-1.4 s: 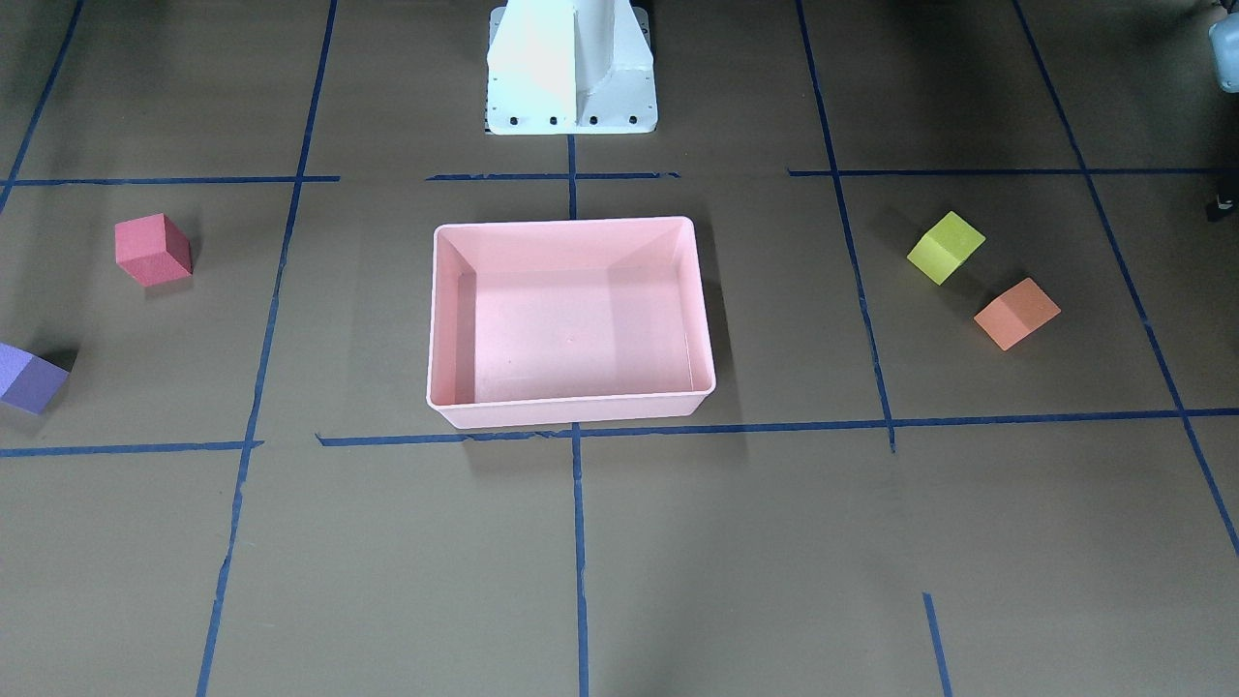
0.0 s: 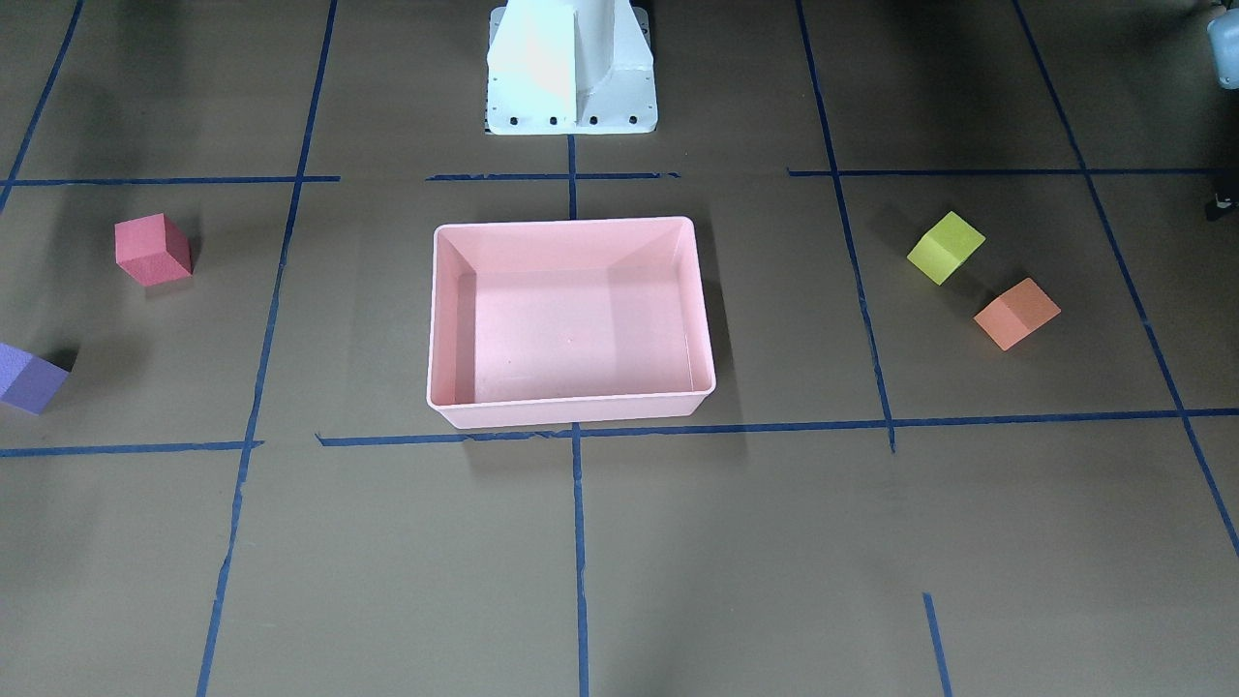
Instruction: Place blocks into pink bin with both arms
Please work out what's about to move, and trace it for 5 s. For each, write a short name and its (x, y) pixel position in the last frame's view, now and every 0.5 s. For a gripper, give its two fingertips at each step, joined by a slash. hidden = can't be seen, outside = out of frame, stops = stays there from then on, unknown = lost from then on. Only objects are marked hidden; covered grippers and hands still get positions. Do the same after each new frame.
purple block: (27, 379) (27, 379) (27, 379) (27, 379) (31, 378) (56, 371) (138, 346) (254, 314) (485, 255) (535, 268) (558, 291)
robot's left gripper: outside/(1210, 216) outside/(1210, 216) outside/(1209, 216) outside/(1209, 216) outside/(1209, 216) outside/(1206, 215) outside/(1204, 215) outside/(1202, 216) outside/(1191, 236) (1237, 285)/(1157, 260) (1128, 327)/(1059, 293)
robot's right gripper: outside (9, 313)/outside (17, 339)/outside (19, 348)/outside (35, 346)/outside (42, 354)/(5, 392) (100, 344)/(51, 371) (303, 304)/(255, 313) (520, 255)/(472, 252) (615, 239)/(543, 230) (584, 233)/(507, 230)

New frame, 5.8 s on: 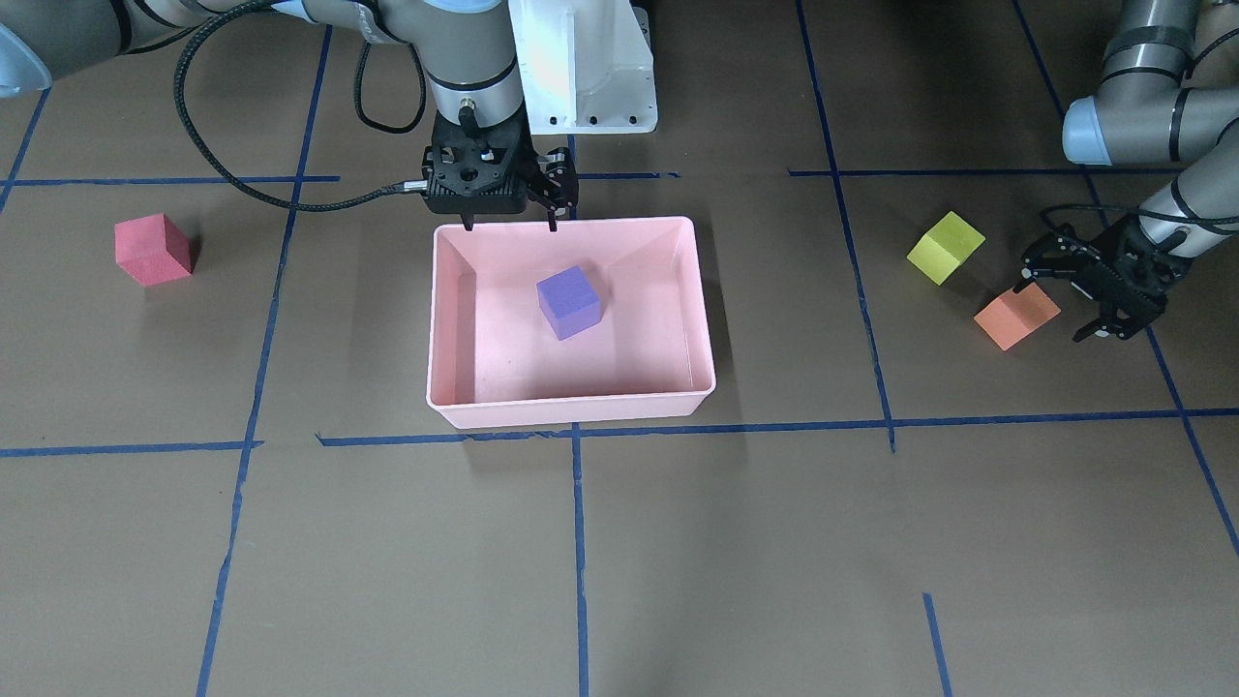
orange block: (1016, 314) (1014, 310) (1010, 308) (1003, 309) (983, 315) (932, 335) (775, 318) (689, 299) (632, 290) (627, 302) (627, 302)
robot's left gripper: (1072, 339)/(1016, 295) (1050, 328)/(999, 283) (1026, 324)/(980, 282) (1011, 321)/(975, 288) (1013, 334)/(981, 306) (987, 358)/(943, 333) (793, 323)/(746, 308) (665, 286)/(601, 271) (662, 279)/(588, 263) stops
robot's right gripper: (551, 229)/(474, 228) (539, 227)/(463, 226) (534, 227)/(458, 226) (530, 228)/(454, 227) (511, 235)/(432, 238) (420, 233)/(337, 247) (283, 219)/(195, 245) (176, 210)/(90, 238) (168, 228)/(89, 247) (183, 235)/(110, 252) (175, 234)/(104, 251)

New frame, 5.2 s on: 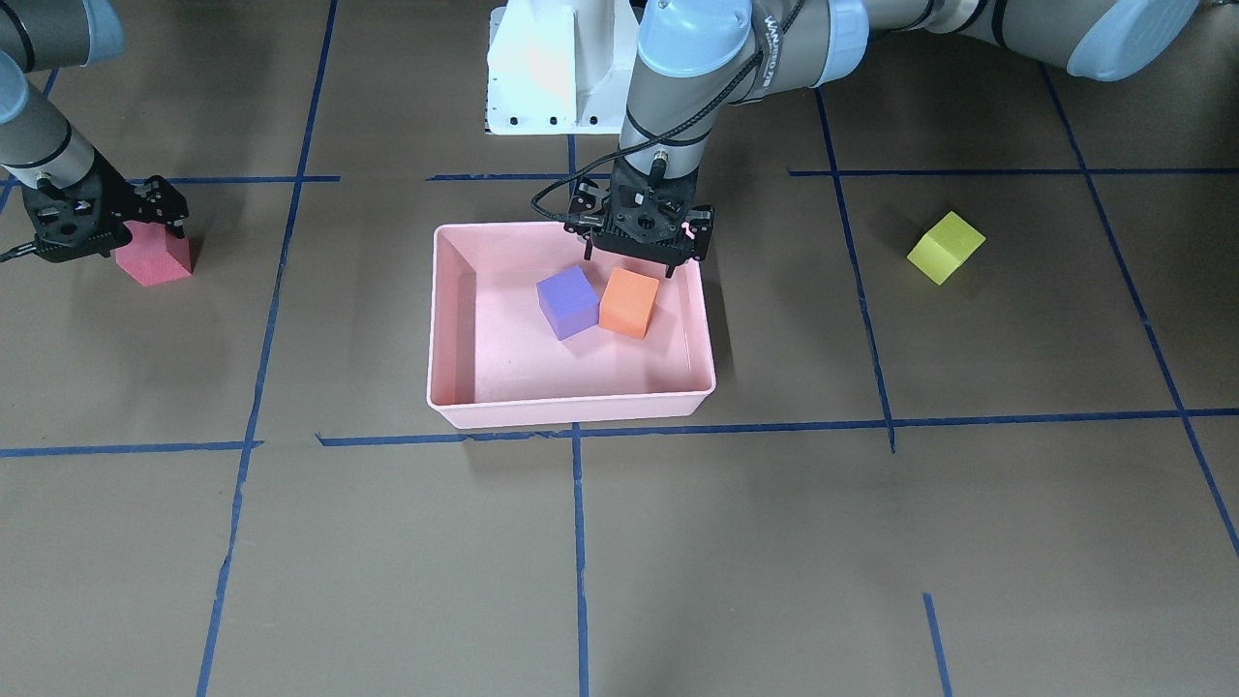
pinkish-red block: (153, 250) (177, 247) (226, 248) (322, 258) (390, 278) (458, 298) (509, 314) stops
yellow-green block: (947, 248) (947, 248) (947, 248) (947, 248) (947, 248) (947, 248) (946, 248) (944, 249) (942, 251) (938, 252) (922, 252)
robot's left gripper: (662, 277)/(588, 261) (671, 273)/(597, 257) (728, 269)/(657, 245) (846, 286)/(778, 251) (962, 279)/(893, 239) (1009, 260)/(945, 218) (1024, 246)/(964, 206) (997, 253)/(942, 215) (975, 260)/(924, 223) (961, 264)/(914, 227) (933, 260)/(903, 235)
robot's right gripper: (179, 235)/(109, 252) (188, 242)/(143, 254) (244, 235)/(199, 249) (375, 235)/(324, 243) (511, 232)/(457, 232) (555, 233)/(479, 229) (530, 229)/(455, 227) (521, 228)/(446, 226) (513, 229)/(438, 226) (510, 228)/(435, 227) (487, 238)/(409, 241)

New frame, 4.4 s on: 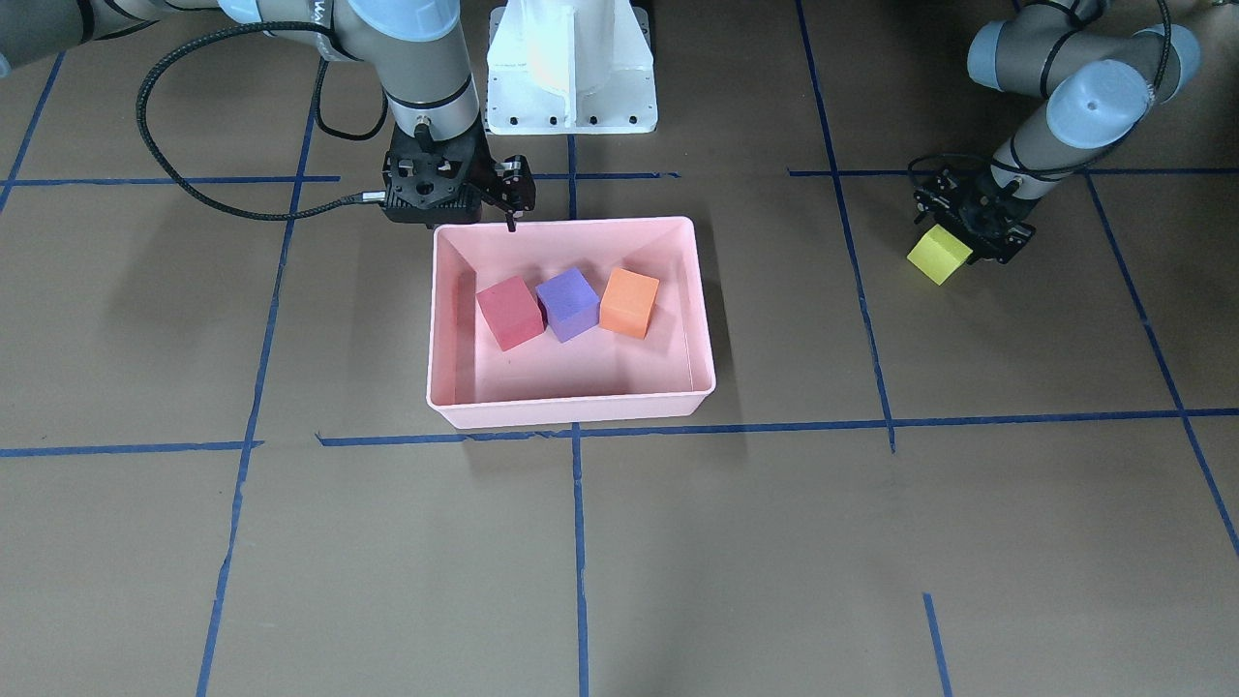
yellow-green block: (941, 252) (925, 252) (846, 271) (732, 300) (639, 332) (603, 372) stops
robot's left gripper: (965, 262)/(917, 225) (933, 258)/(904, 233) (929, 298)/(894, 274) (816, 313)/(771, 297) (630, 317)/(580, 312) (669, 318)/(590, 306) (895, 361)/(816, 335) (1206, 344)/(1122, 316) outside/(1228, 250) outside outside
robot's right gripper: (510, 229)/(435, 227) (496, 233)/(418, 235) (410, 260)/(327, 270) (225, 269)/(132, 294) (31, 254)/outside outside outside outside stops

